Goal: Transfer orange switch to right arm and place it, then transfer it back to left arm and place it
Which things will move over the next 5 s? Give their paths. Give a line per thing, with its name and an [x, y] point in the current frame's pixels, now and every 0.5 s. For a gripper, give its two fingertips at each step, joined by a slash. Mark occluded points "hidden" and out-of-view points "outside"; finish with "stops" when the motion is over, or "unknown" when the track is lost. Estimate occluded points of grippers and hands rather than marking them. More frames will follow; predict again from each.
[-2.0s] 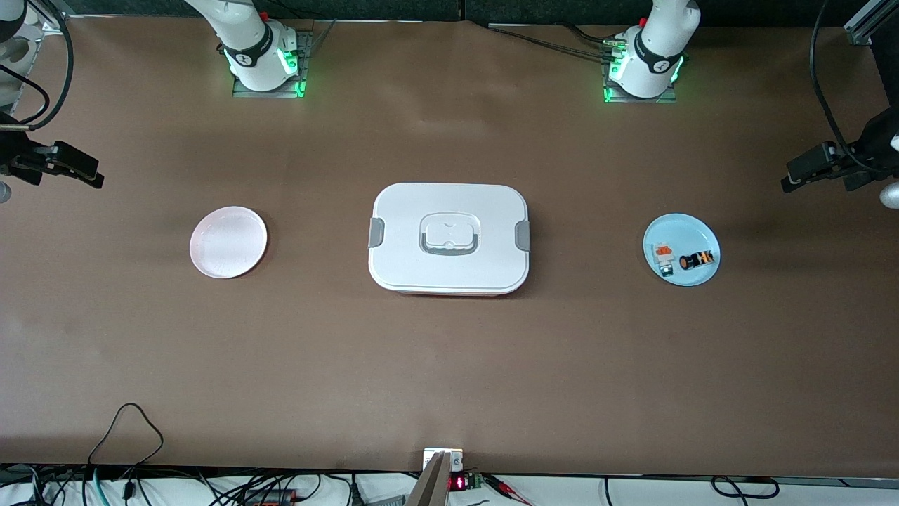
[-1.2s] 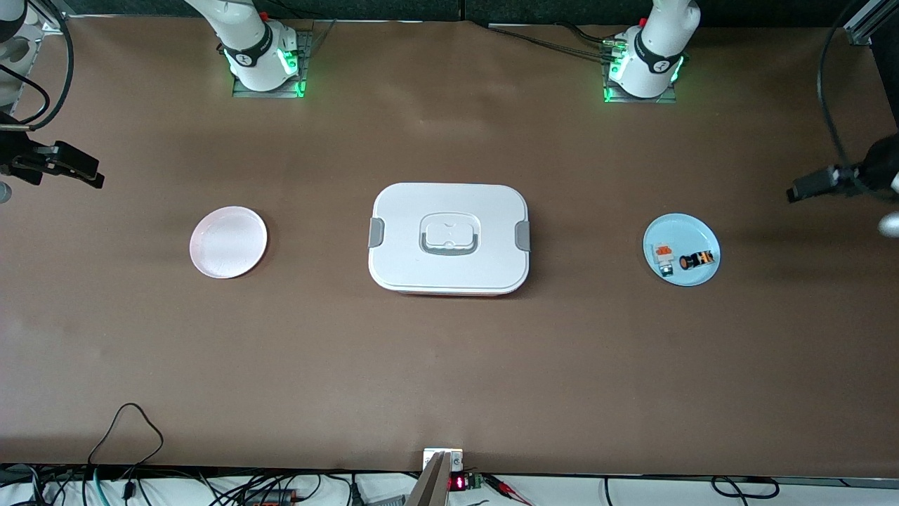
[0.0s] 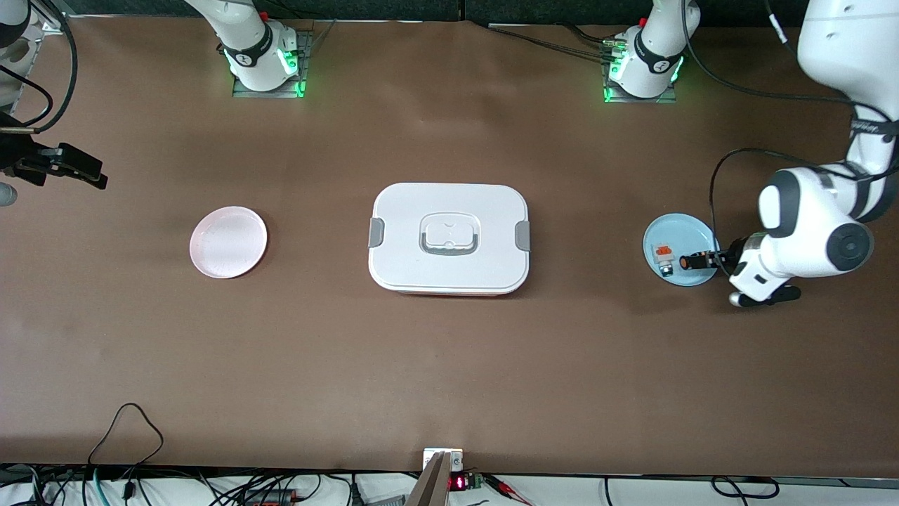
orange and black switch: [697, 260] [697, 260] [695, 261] [695, 261] [697, 260] [667, 254] [607, 243] [531, 219] [436, 197] [413, 194] [390, 172]
robot's left gripper: [692, 262]/[729, 256] [686, 264]/[721, 257] [681, 265]/[716, 258] [678, 264]/[712, 257] [680, 259]/[706, 254] [693, 268]/[718, 259] [629, 273]/[646, 254] [510, 221]/[535, 207] [418, 211]/[436, 185] [402, 218]/[406, 181] [378, 195]/[382, 156]
robot's right gripper: [49, 184]/[105, 187] [49, 184]/[105, 187] [50, 184]/[106, 187] [51, 185]/[106, 188] [51, 185]/[106, 188] [55, 186]/[110, 189] [78, 190]/[130, 192] [117, 187]/[162, 185] [212, 192]/[243, 180] [282, 200]/[302, 192] [313, 209]/[325, 195]

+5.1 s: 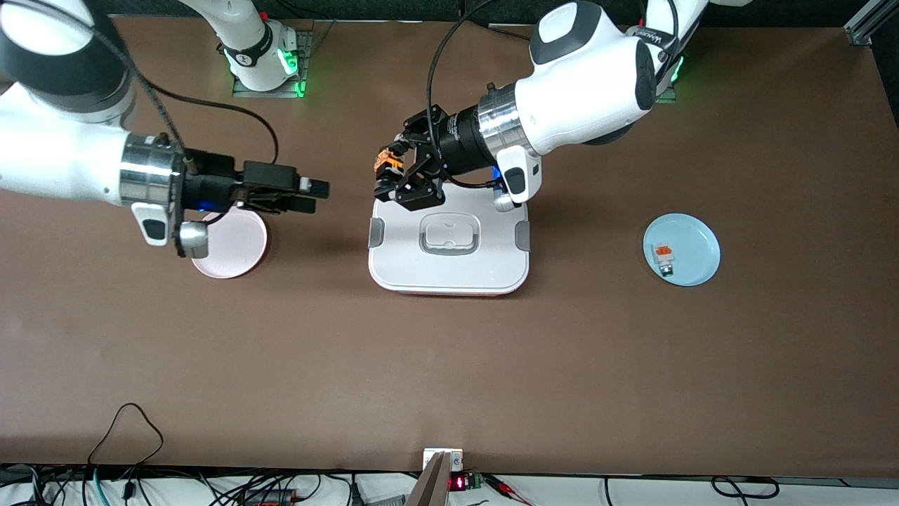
orange and black switch: [386, 169] [380, 165] [377, 163] [377, 164] [377, 164] [377, 165] [376, 168] [372, 179] [358, 192] [332, 210] [267, 225]
robot's left gripper: [377, 194]/[382, 156] [368, 189]/[371, 150] [368, 189]/[371, 150] [369, 191]/[372, 151] [369, 191]/[372, 151] [369, 191]/[372, 151] [369, 193]/[371, 151] [374, 201]/[376, 148] [374, 200]/[380, 151] [447, 217]/[471, 179] [582, 263]/[609, 225]
robot's right gripper: [318, 208]/[332, 194] [354, 201]/[376, 183] [363, 191]/[388, 171] [371, 180]/[399, 157] [387, 182]/[401, 171] [387, 182]/[401, 172] [387, 184]/[400, 173] [386, 185]/[399, 174] [365, 200]/[378, 191] [341, 214]/[355, 206] [266, 229]/[282, 218]

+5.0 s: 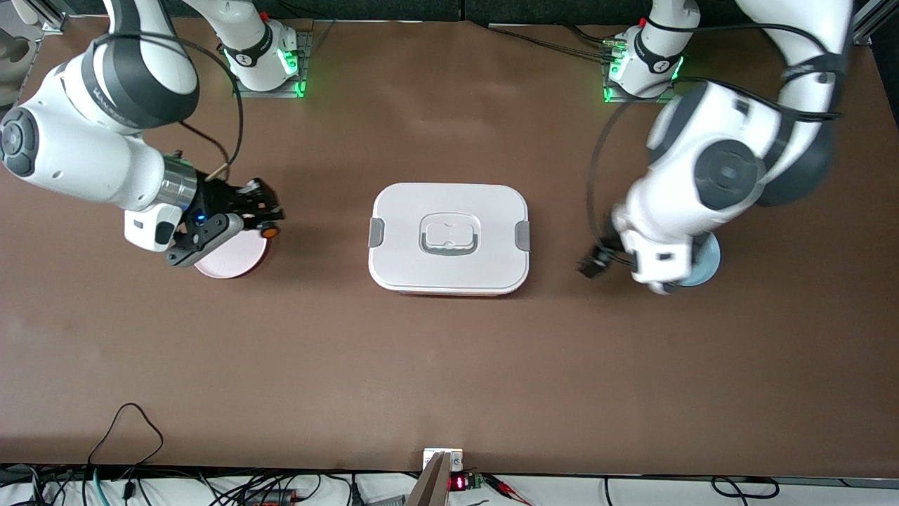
orange and black switch: [267, 225] [242, 236] [218, 247] [218, 247] [226, 243] stops
robot's left gripper: [581, 262]/[608, 225] [682, 265]/[717, 233] [735, 219]/[785, 200] [757, 170]/[811, 160] [784, 155]/[838, 147] [767, 162]/[822, 160] [794, 184]/[852, 180] stops
robot's right gripper: [266, 229]/[283, 218] [217, 251]/[230, 236] [206, 263]/[214, 246] [219, 258]/[225, 243] [230, 253]/[234, 237] [230, 254]/[233, 238] [217, 265]/[226, 231] [186, 273]/[206, 234] [167, 260]/[206, 230] [141, 197]/[191, 197] [18, 183]/[75, 194]

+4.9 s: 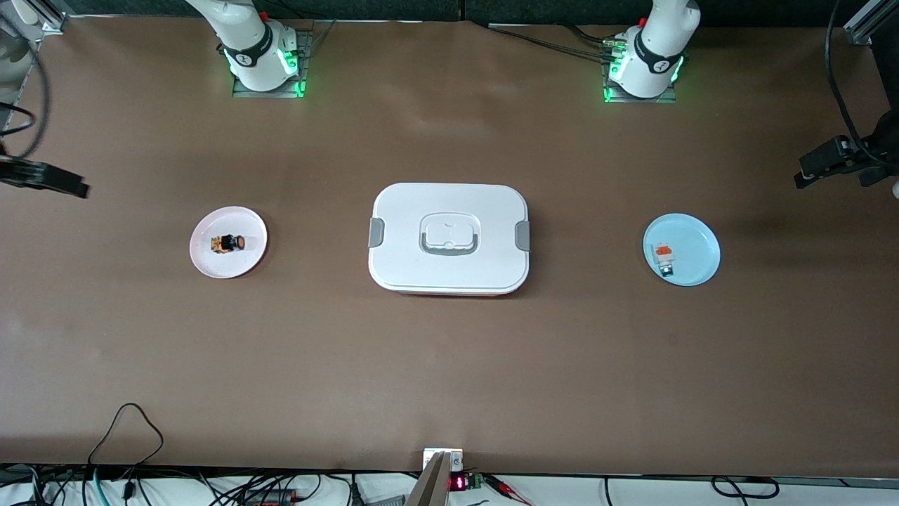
robot's right gripper: [29, 185]/[87, 195] [28, 187]/[81, 198] [41, 200]/[94, 207] [31, 191]/[84, 198] [21, 191]/[76, 198] [23, 188]/[78, 194] [25, 187]/[80, 193] [26, 188]/[81, 194] [37, 192]/[90, 197] [74, 224]/[122, 229] [132, 241]/[175, 243]

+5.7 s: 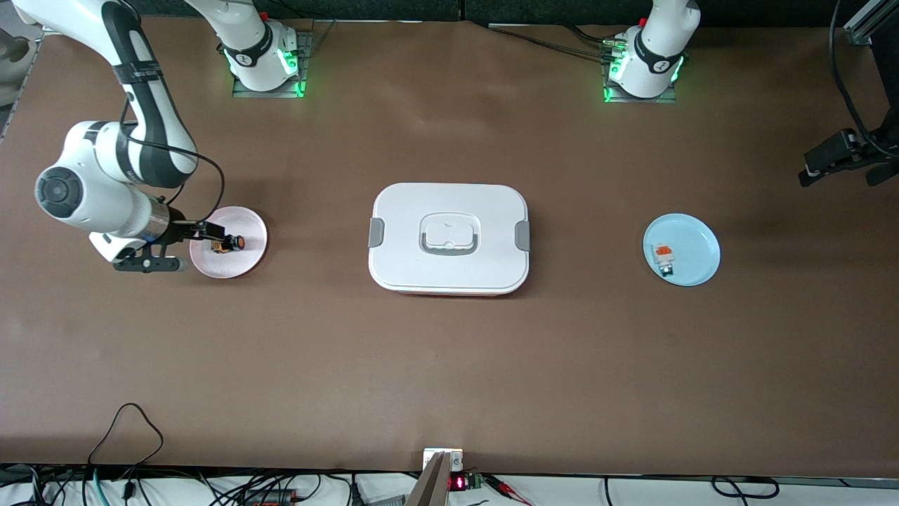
orange and black switch: [228, 243] [228, 243] [228, 243] [228, 243] [228, 243] [228, 243] [226, 243] [225, 247] [212, 247] [224, 244] [270, 245]
robot's right gripper: [183, 240]/[221, 241] [195, 246]/[231, 243] [202, 247]/[237, 244] [206, 246]/[241, 243] [209, 245]/[243, 242] [211, 245]/[245, 241] [215, 246]/[240, 243] [213, 250]/[239, 247] [195, 260]/[226, 254] [184, 257]/[220, 242] [241, 270]/[270, 240]

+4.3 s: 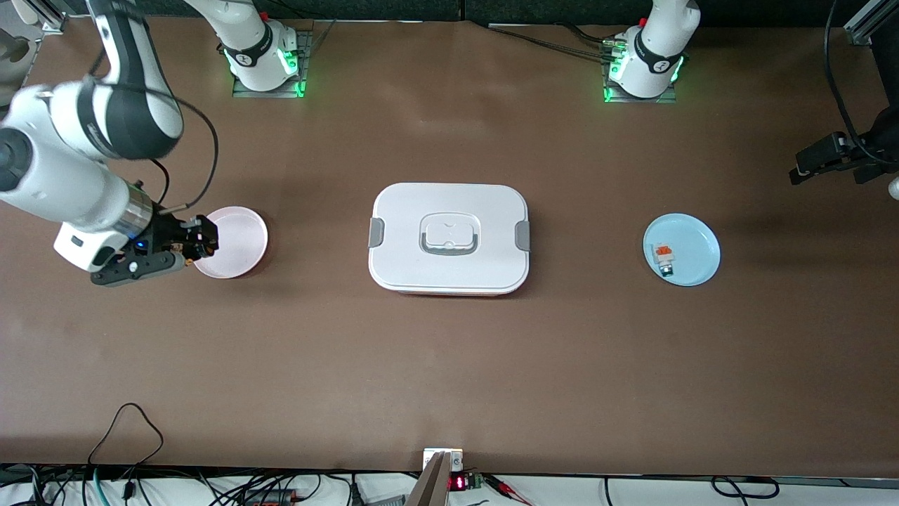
orange and black switch: [201, 243] [247, 245] [297, 245] [399, 224] [490, 205] [498, 206] [506, 206] stops
robot's left gripper: [793, 179]/[853, 178] [794, 179]/[853, 178] [754, 173]/[801, 179] [693, 165]/[697, 177] [540, 217]/[546, 213] [512, 217]/[519, 213] [490, 203]/[500, 203] stops
robot's right gripper: [181, 256]/[215, 248] [208, 262]/[240, 241] [295, 269]/[317, 231] [389, 250]/[399, 205] [504, 233]/[514, 187] [516, 230]/[525, 186] [516, 230]/[525, 186] [517, 231]/[527, 186] [517, 231]/[527, 186] [511, 237]/[524, 178] [501, 246]/[517, 188]

